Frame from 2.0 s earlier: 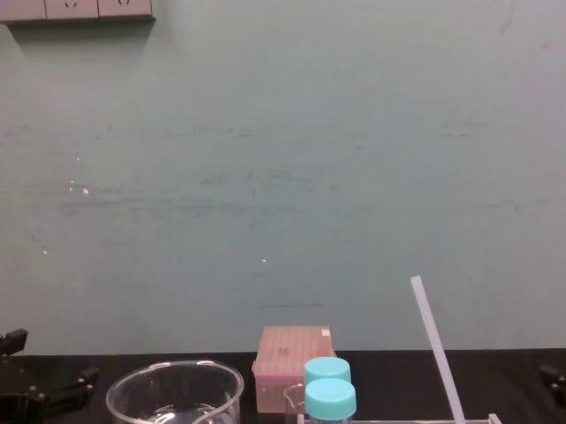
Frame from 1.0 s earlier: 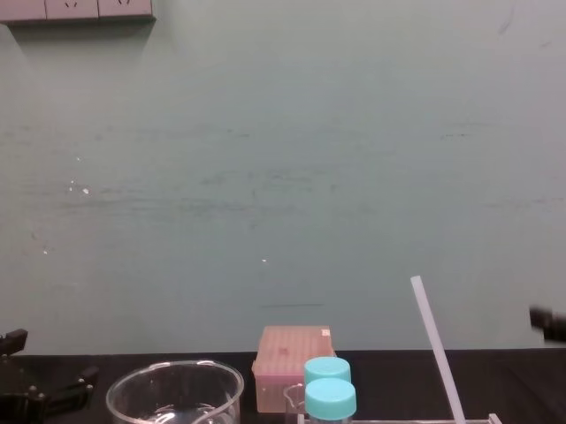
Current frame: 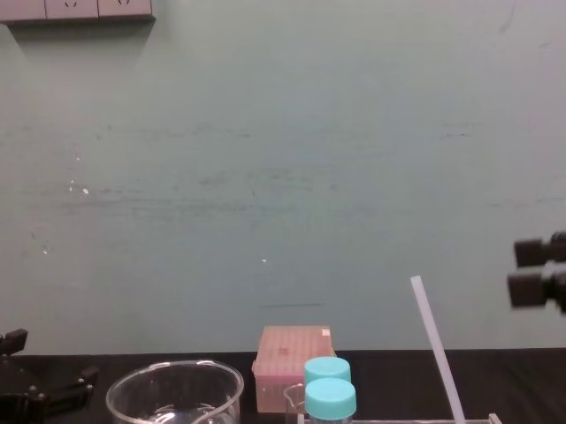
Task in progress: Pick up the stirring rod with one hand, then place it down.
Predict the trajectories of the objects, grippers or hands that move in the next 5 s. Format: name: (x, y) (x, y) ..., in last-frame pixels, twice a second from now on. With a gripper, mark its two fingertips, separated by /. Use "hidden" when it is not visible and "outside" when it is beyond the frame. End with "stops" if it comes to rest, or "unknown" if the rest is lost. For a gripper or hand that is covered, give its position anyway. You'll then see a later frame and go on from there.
white stirring rod: (448, 385) (448, 385) (448, 385) (448, 385) (448, 385) (448, 385) (454, 382) (457, 381) (463, 337) (471, 265) (466, 214)
right gripper: (512, 291)/(518, 254) (456, 348)/(469, 298) (414, 366)/(437, 313) (403, 367)/(427, 322) (402, 363)/(423, 326) (402, 359)/(418, 331) (410, 351)/(417, 338) (414, 348)/(417, 341) (423, 296)/(426, 291) (437, 210)/(441, 207) (438, 159)/(443, 157)

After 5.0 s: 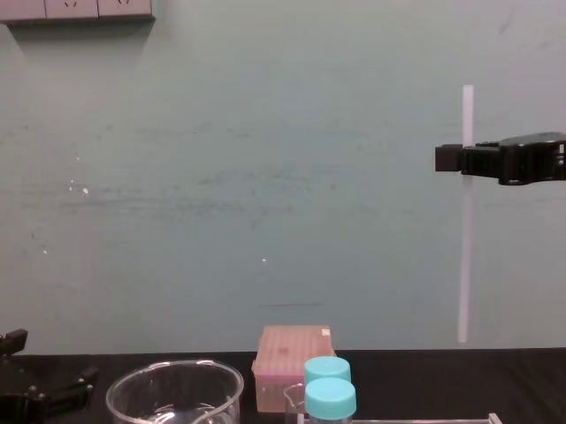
white stirring rod: (466, 214) (465, 218) (463, 214) (463, 215) (463, 215) (463, 215) (463, 215) (463, 215) (463, 215) (472, 221) (496, 237)
right gripper: (438, 159)/(443, 157) (440, 164)/(445, 163) (439, 160)/(443, 159) (438, 162)/(442, 160) (438, 161)/(442, 160) (438, 161)/(442, 160) (438, 161)/(442, 160) (438, 161)/(442, 160) (438, 161)/(442, 160) (446, 164)/(450, 163) (466, 172)/(471, 171)

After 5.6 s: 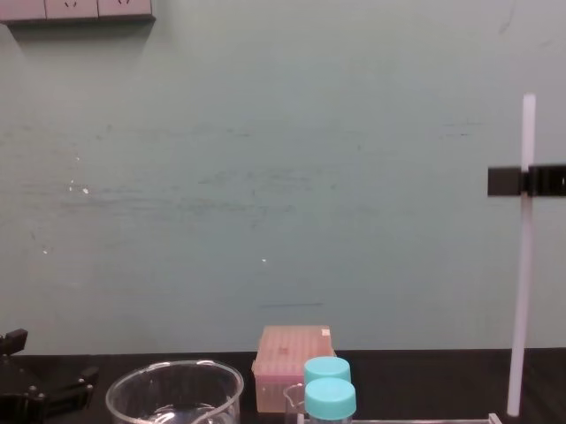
white stirring rod: (524, 255) (510, 288) (496, 308) (493, 332) (486, 349) (479, 368) (474, 380) (472, 381) stops
right gripper: (491, 182)/(495, 180) (479, 217)/(483, 215) (464, 241)/(469, 238) (460, 271)/(464, 267) (451, 295)/(456, 290) (444, 317)/(449, 312) (438, 333)/(443, 327) (434, 338)/(442, 329) (427, 342)/(446, 324) (418, 349)/(453, 318) (420, 296)/(459, 274)

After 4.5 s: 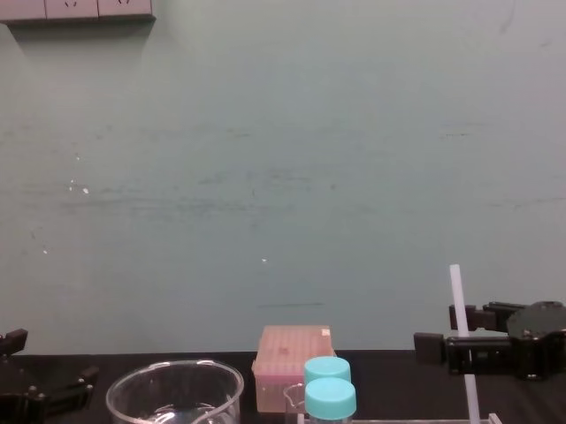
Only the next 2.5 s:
right gripper: (418, 349)/(453, 318) (420, 296)/(459, 274) (445, 115)/(504, 109) (460, 177)/(522, 169) (475, 239)/(540, 230) (484, 276)/(551, 266)

